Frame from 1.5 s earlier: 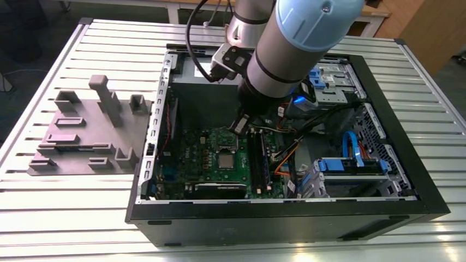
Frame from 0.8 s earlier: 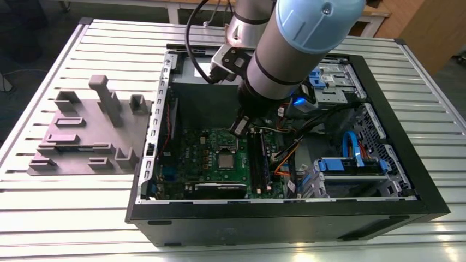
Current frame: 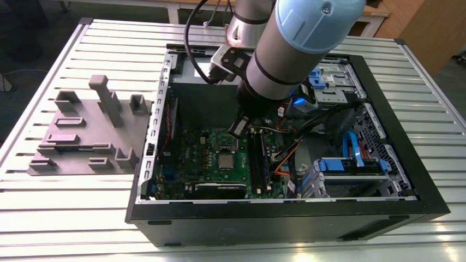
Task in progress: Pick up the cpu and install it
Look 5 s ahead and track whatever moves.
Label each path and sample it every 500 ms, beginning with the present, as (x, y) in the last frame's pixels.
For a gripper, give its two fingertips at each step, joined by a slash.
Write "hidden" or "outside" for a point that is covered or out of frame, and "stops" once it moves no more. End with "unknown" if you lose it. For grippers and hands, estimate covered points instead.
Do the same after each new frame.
metal CPU socket load plate: (226, 141) (226, 141) (226, 141) (226, 142) (226, 143) (226, 144) (226, 145) (226, 146) (226, 146) (226, 157) (226, 162)

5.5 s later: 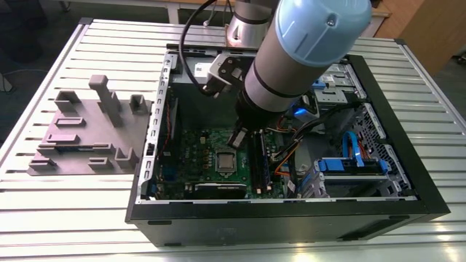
gripper: (239, 138)/(239, 138) (236, 139)/(236, 140) (234, 144)/(233, 144) (232, 144)/(232, 145) (233, 144)/(232, 145) (233, 144)/(232, 145) (233, 144)/(233, 145) (239, 144)/(239, 145) (241, 142)/(241, 143) (241, 138)/(241, 139) (244, 133)/(244, 134)

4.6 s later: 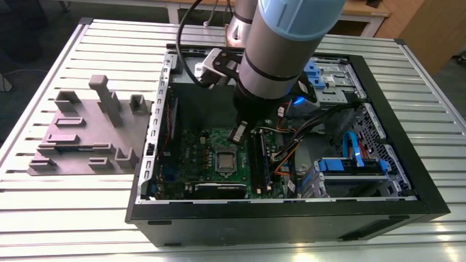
gripper: (242, 137)/(242, 138) (245, 132)/(245, 133) (249, 129)/(248, 129) (249, 127)/(249, 127) (249, 125)/(249, 125) (248, 125)/(248, 126) (246, 126)/(246, 126) (246, 129)/(246, 129) (246, 131)/(246, 131) stops

